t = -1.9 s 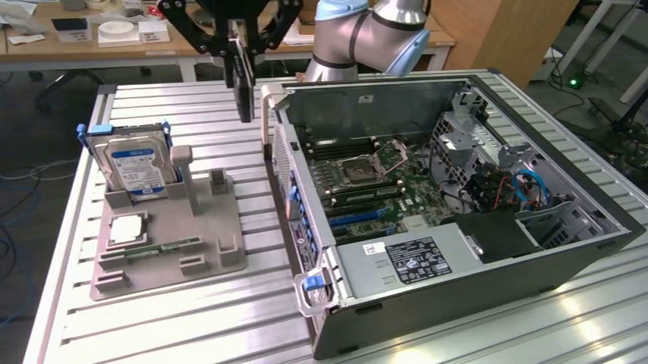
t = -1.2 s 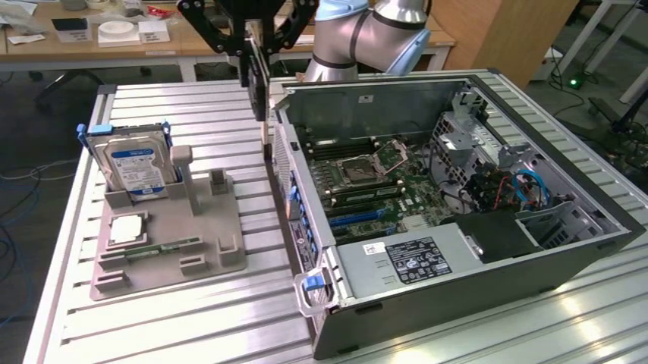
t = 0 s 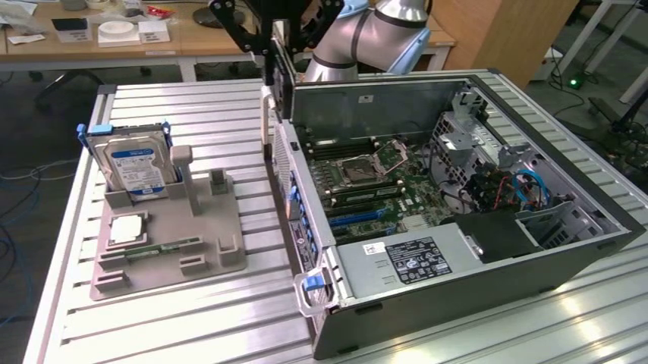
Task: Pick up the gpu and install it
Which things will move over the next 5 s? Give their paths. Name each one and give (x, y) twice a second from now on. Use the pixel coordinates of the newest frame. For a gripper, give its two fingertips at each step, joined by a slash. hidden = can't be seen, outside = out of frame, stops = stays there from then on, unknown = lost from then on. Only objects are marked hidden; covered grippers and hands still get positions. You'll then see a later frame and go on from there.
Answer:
graphics card with black fan: (282, 77) (291, 78) (298, 77) (306, 77) (315, 76) (326, 75) (337, 75) (347, 74) (357, 73) (367, 73) (377, 72)
gripper: (285, 81)/(269, 82) (293, 81)/(277, 82) (300, 80)/(285, 81) (307, 80)/(292, 81) (316, 79)/(301, 80) (325, 79)/(311, 80) (337, 78)/(323, 79) (347, 77)/(333, 78) (355, 77)/(341, 78) (362, 76)/(348, 77) (373, 76)/(360, 77)

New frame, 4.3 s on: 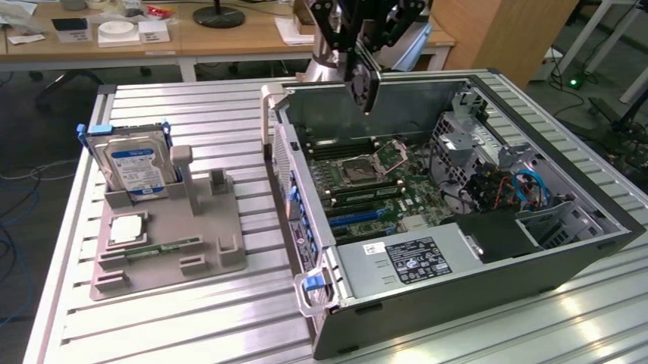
graphics card with black fan: (362, 73) (373, 72) (383, 72) (394, 71) (403, 70) (412, 69) (419, 69) (425, 69) (431, 69) stops
gripper: (359, 77)/(345, 78) (368, 76)/(355, 77) (381, 75)/(368, 76) (392, 75)/(379, 76) (402, 74)/(390, 75) (411, 74)/(398, 75) (418, 73)/(405, 74) (425, 73)/(413, 74) (431, 73)/(419, 73) stops

